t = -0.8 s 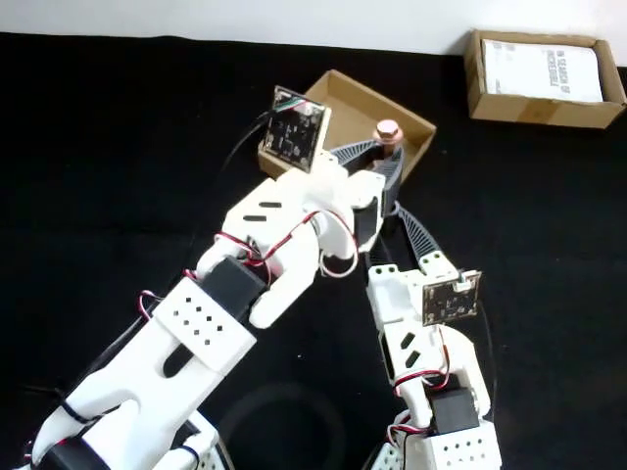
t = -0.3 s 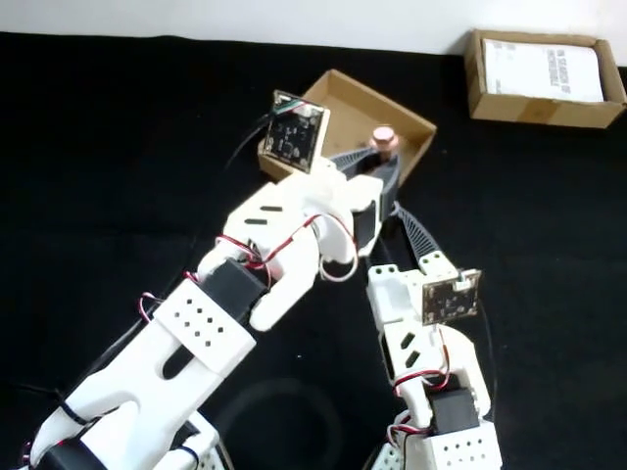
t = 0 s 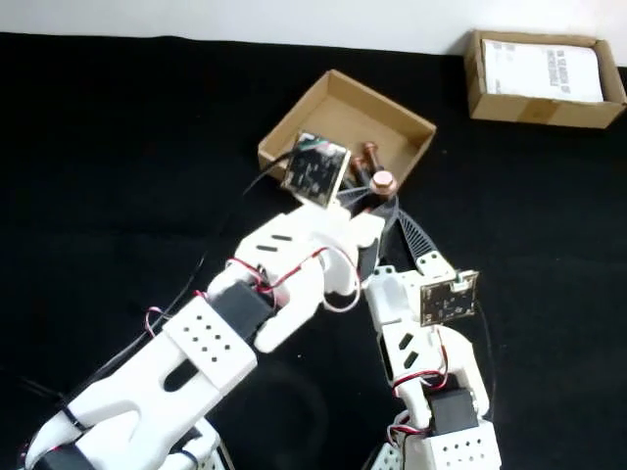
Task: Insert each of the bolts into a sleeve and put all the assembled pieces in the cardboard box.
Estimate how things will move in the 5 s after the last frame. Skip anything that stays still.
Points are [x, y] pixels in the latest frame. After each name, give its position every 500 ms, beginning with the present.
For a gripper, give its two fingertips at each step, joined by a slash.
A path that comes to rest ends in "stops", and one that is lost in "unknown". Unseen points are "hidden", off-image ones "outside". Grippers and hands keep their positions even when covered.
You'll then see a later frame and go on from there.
copper bolt: [383, 201] [387, 226] [385, 238] [381, 198] [350, 160] hidden hidden [342, 186] stops
black sleeve: [388, 228] [387, 229] [385, 241] [380, 199] hidden hidden hidden [331, 177] stops
left gripper: [373, 190]/[396, 196] [365, 220]/[403, 236] [278, 183]/[290, 186] [203, 200]/[209, 201] [163, 223]/[169, 224] [169, 256]/[176, 256] [169, 256]/[176, 256] [169, 256]/[176, 256] [169, 256]/[176, 256] [168, 297]/[174, 297] [168, 340]/[175, 340]
right gripper: [373, 211]/[397, 207] [372, 212]/[398, 210] [369, 226]/[393, 225] [361, 191]/[386, 189] [337, 166]/[358, 160] [328, 176]/[346, 168] [325, 184]/[346, 173] [328, 152]/[348, 143] [373, 52]/[388, 41] [430, 211]/[442, 209] [387, 273]/[395, 273]

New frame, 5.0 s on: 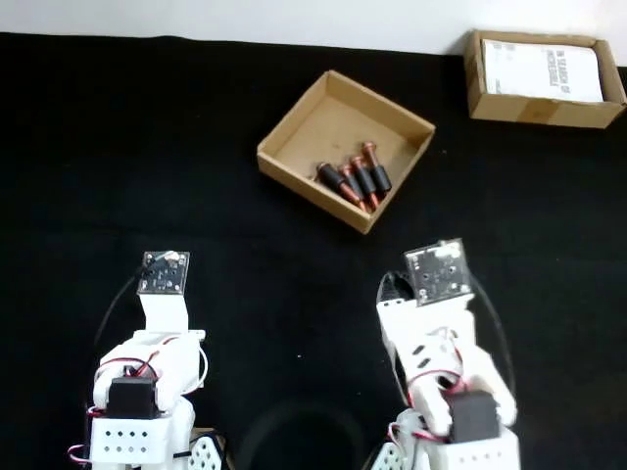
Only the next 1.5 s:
right gripper: [387, 273]/[395, 273] [410, 315]/[417, 315] [423, 341]/[431, 341] [423, 341]/[431, 341]

